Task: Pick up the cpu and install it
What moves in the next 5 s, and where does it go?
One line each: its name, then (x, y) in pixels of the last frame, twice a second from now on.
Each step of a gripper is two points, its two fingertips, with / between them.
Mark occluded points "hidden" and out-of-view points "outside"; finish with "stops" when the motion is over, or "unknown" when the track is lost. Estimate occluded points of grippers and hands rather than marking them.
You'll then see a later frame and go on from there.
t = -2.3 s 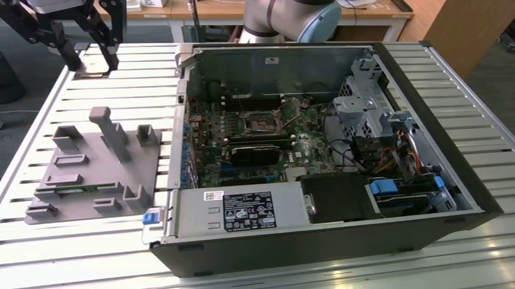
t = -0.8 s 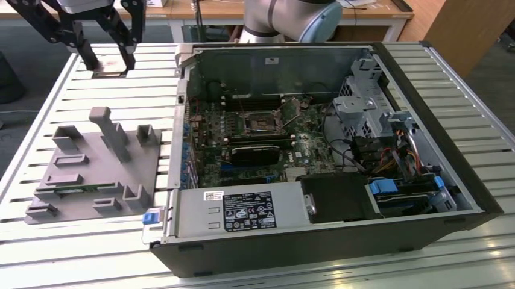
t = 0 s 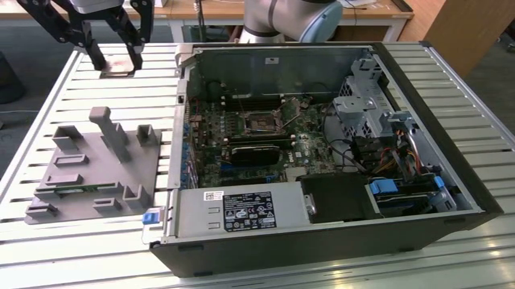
silver CPU chip: (119, 66) (123, 66) (128, 65) (132, 65) (138, 65) (143, 65) (148, 65) (153, 65) (157, 65) (161, 65) (166, 65)
gripper: (139, 75)/(106, 75) (143, 75)/(110, 75) (147, 74)/(115, 75) (152, 74)/(120, 75) (157, 74)/(125, 75) (162, 74)/(130, 74) (167, 74)/(135, 74) (172, 74)/(140, 74) (176, 73)/(144, 74) (180, 73)/(149, 74) (185, 73)/(154, 74)

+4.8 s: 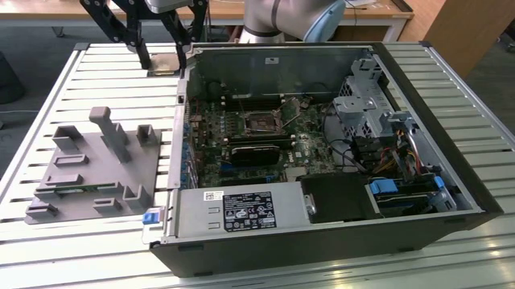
silver CPU chip: (164, 65) (169, 65) (175, 64) (180, 64) (185, 64) (189, 64) (193, 64) (197, 64) (201, 63) (204, 63) (207, 63)
gripper: (183, 73)/(151, 74) (188, 73)/(157, 73) (193, 73)/(162, 73) (198, 73)/(167, 73) (202, 72)/(171, 73) (207, 72)/(176, 73) (211, 72)/(180, 73) (214, 72)/(184, 72) (218, 72)/(188, 72) (221, 72)/(191, 72) (224, 72)/(194, 72)

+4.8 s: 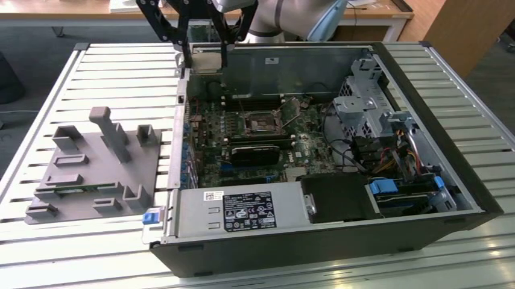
silver CPU chip: (206, 63) (209, 63) (213, 63) (220, 63) (228, 62) (235, 61) (242, 60) (249, 59) (257, 59) (263, 59) (267, 59)
gripper: (223, 72)/(193, 72) (226, 71)/(196, 72) (229, 71)/(199, 72) (236, 71)/(206, 72) (244, 71)/(214, 71) (250, 70)/(221, 71) (257, 69)/(228, 70) (263, 67)/(234, 67) (271, 66)/(243, 67) (276, 67)/(248, 67) (280, 67)/(252, 68)

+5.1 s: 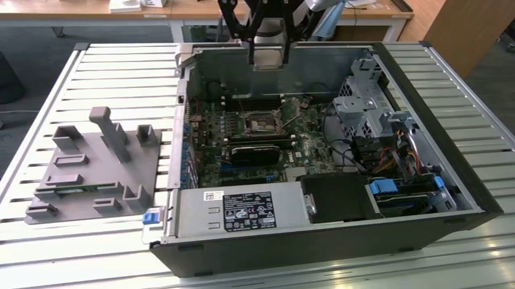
silver CPU chip: (268, 59) (272, 60) (276, 60) stops
gripper: (281, 67)/(253, 68) (285, 67)/(257, 68) (289, 68)/(261, 68) (292, 65)/(264, 65) stops

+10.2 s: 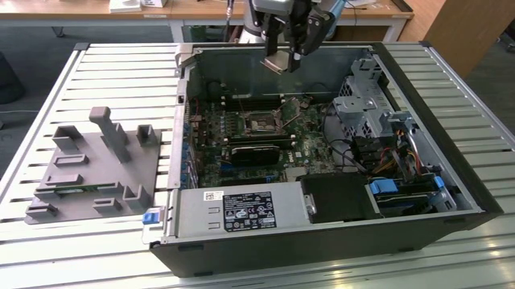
gripper: (292, 76)/(272, 63) (291, 77)/(273, 63) (290, 79)/(274, 64) (289, 80)/(275, 65) (288, 82)/(276, 66) (287, 83)/(277, 67) (286, 84)/(278, 68) (285, 86)/(279, 69) (283, 87)/(280, 70) stops

